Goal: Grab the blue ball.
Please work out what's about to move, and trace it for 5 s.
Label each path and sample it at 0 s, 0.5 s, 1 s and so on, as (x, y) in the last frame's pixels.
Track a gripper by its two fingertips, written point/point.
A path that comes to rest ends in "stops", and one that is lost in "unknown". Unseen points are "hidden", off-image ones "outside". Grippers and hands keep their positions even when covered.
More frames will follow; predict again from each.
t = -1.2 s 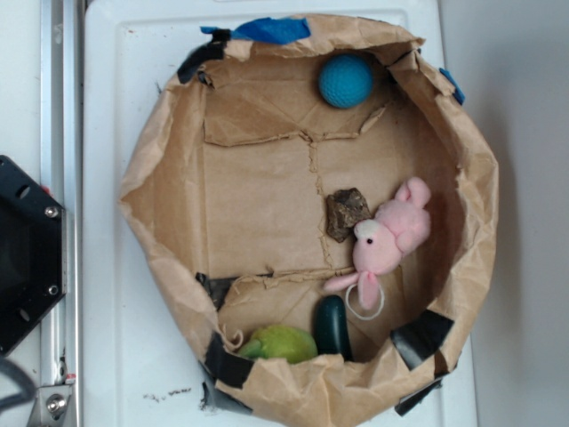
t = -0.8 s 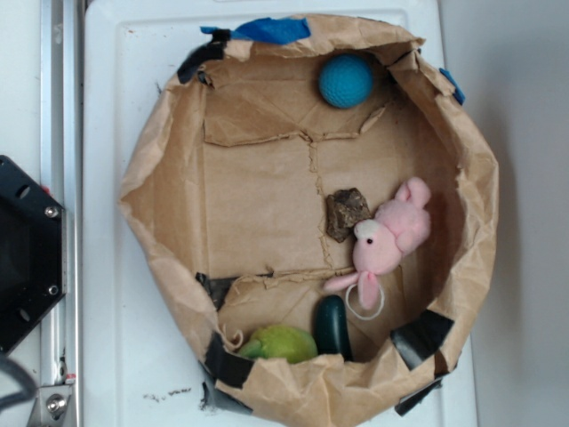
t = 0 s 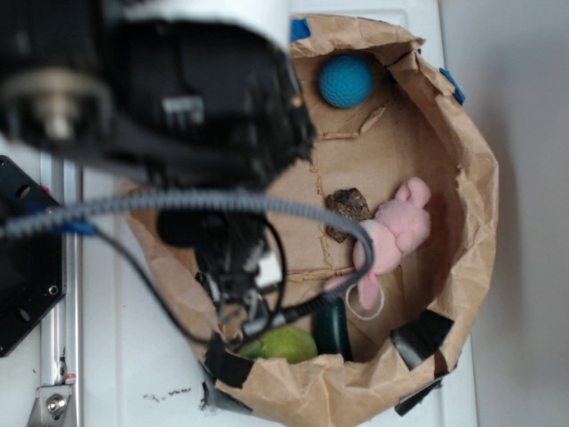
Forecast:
robot's right gripper: (223, 164)/(252, 278) (239, 164)/(308, 251) (257, 160)/(324, 242) (258, 161)/(325, 242) (266, 175)/(328, 238) (307, 131)/(369, 184) (337, 99)/(400, 152) (354, 87)/(416, 138) (329, 110)/(397, 152) (330, 117)/(402, 158) (324, 110)/(396, 147)

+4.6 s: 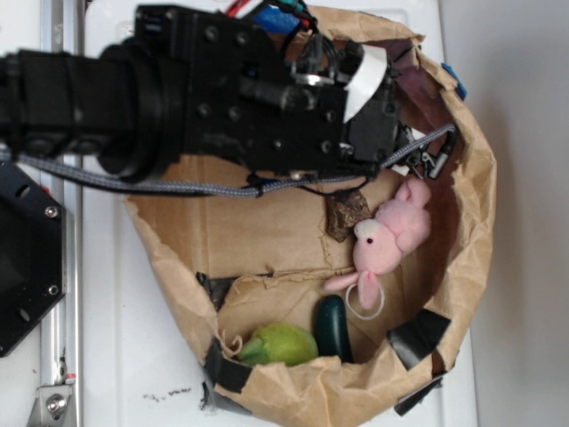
blue dimpled ball: hidden hidden (294, 81) (303, 80) (306, 77) hidden hidden hidden hidden hidden hidden
robot's right gripper: (332, 116)/(403, 155) (316, 111)/(388, 146) (286, 136)/(360, 167) (278, 133)/(352, 161) (279, 122)/(352, 147) (287, 105)/(359, 126) (268, 106)/(341, 126) (273, 103)/(345, 123) (290, 92)/(353, 107) (300, 95)/(344, 105) (318, 124)/(356, 144)

